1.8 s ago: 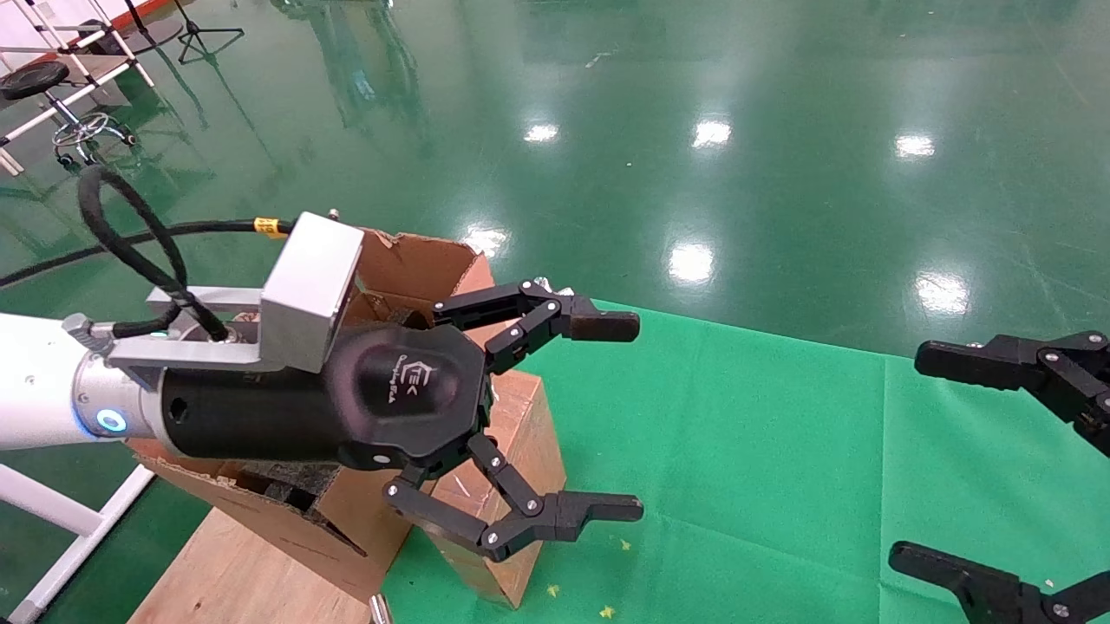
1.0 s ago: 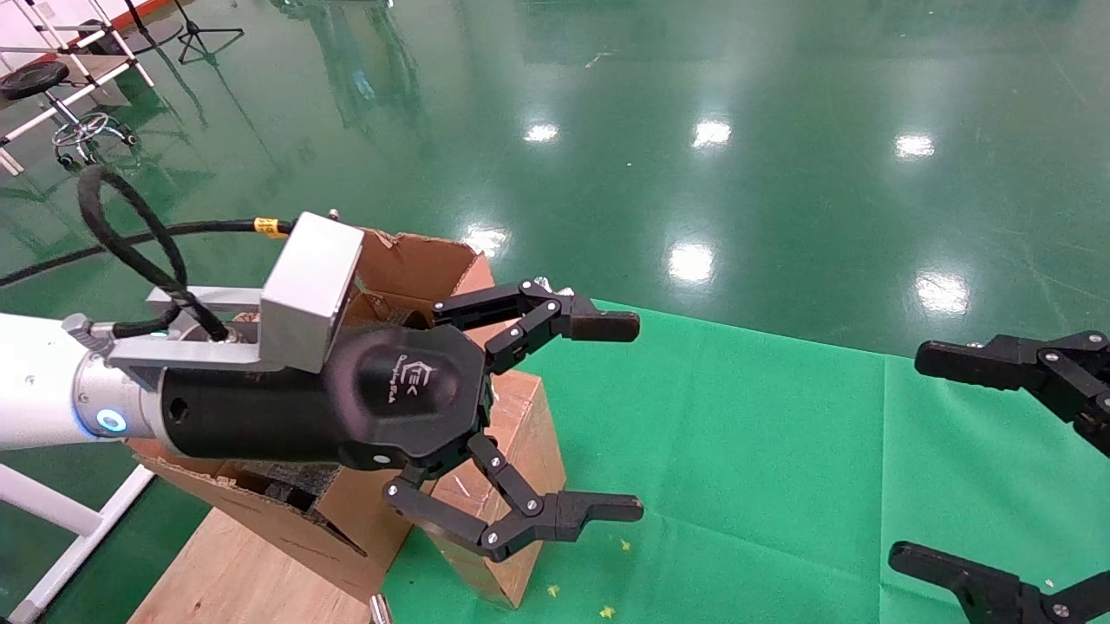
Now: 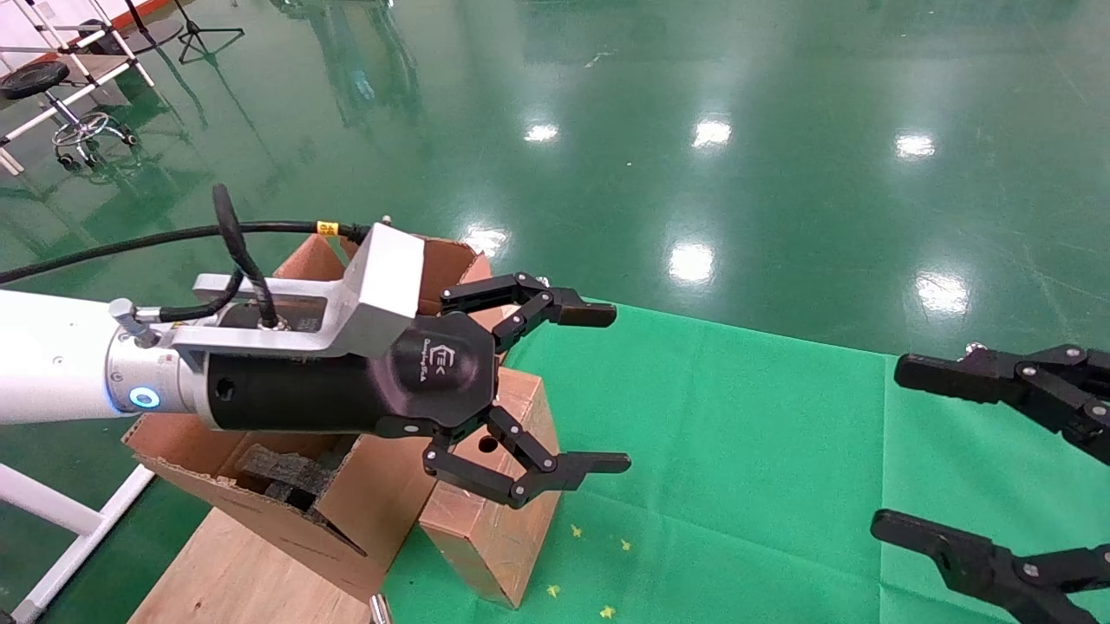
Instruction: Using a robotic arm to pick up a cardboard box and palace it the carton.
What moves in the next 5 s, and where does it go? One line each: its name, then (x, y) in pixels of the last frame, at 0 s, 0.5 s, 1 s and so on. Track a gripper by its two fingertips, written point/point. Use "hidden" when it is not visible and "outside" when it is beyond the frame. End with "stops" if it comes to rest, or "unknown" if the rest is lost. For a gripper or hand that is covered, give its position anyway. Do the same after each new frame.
small brown cardboard box: (496, 485) (496, 485) (496, 485) (496, 485) (498, 486) (501, 487) (506, 488) (480, 439) (407, 311) (333, 182) (259, 304)
robot's left gripper: (612, 440)/(602, 326) (557, 361)/(530, 292) (534, 373)/(493, 329) (540, 432)/(498, 388) (541, 488)/(506, 433) (537, 490)/(505, 432) (539, 486)/(509, 435) (538, 473)/(519, 441) (504, 332)/(495, 319) (328, 164)/(317, 154) (268, 275)/(258, 267)
robot's right gripper: (1070, 594)/(1081, 425) (1042, 542)/(1050, 452) (1034, 504)/(1036, 480) (1034, 497)/(1035, 487) (1034, 496)/(1035, 487) (1034, 500)/(1036, 483) (1039, 531)/(1046, 458) (1065, 584)/(1076, 429) (1089, 616)/(1099, 416) stops

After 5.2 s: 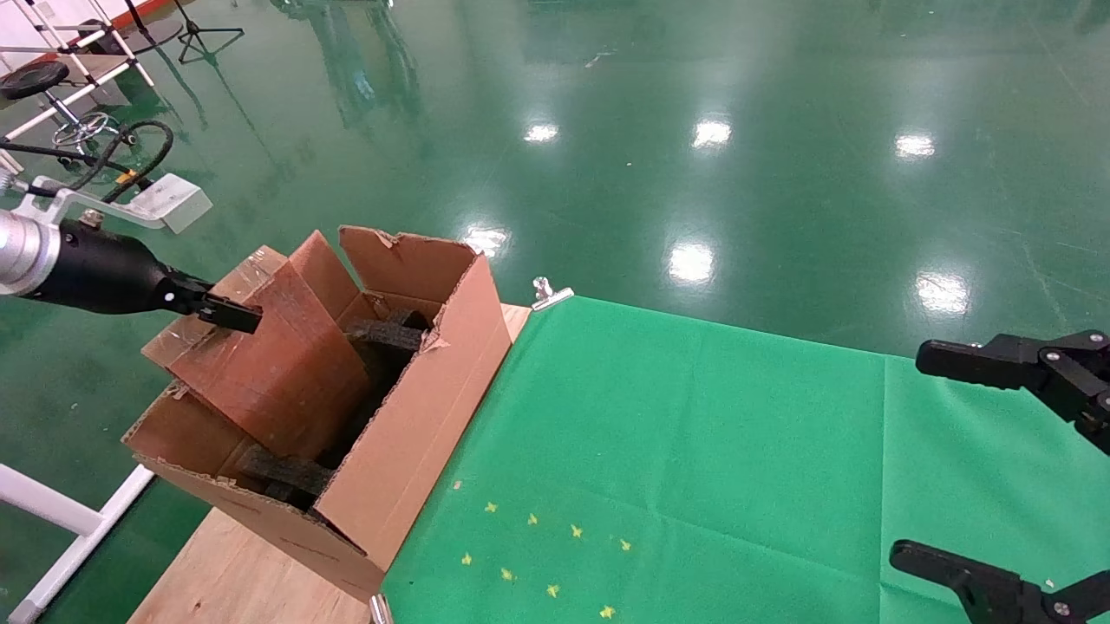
small brown cardboard box: (262, 357) (258, 338) (275, 364) (291, 390) (297, 395) (307, 389) (334, 416) (340, 423) stops
robot's left gripper: (268, 294)/(258, 287) (263, 296)/(252, 290) (280, 332)/(269, 326) (297, 368)/(287, 362) (305, 376)/(294, 369) (306, 380)/(288, 369) (324, 363)/(289, 344) (344, 307)/(303, 284) (386, 297)/(348, 268) (468, 292)/(437, 251) (543, 314)/(519, 253)

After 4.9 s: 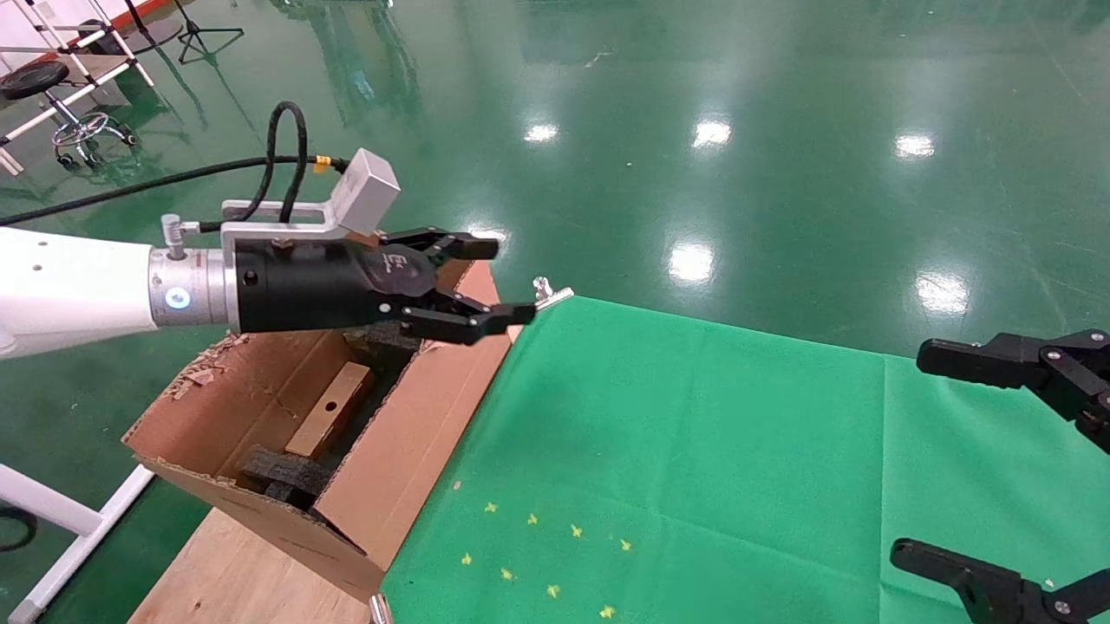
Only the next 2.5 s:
robot's left gripper: (529, 307)/(503, 251) (597, 372)/(581, 279) (634, 508)/(635, 350) (634, 510)/(636, 351) (633, 499)/(633, 345) (632, 496)/(633, 344)

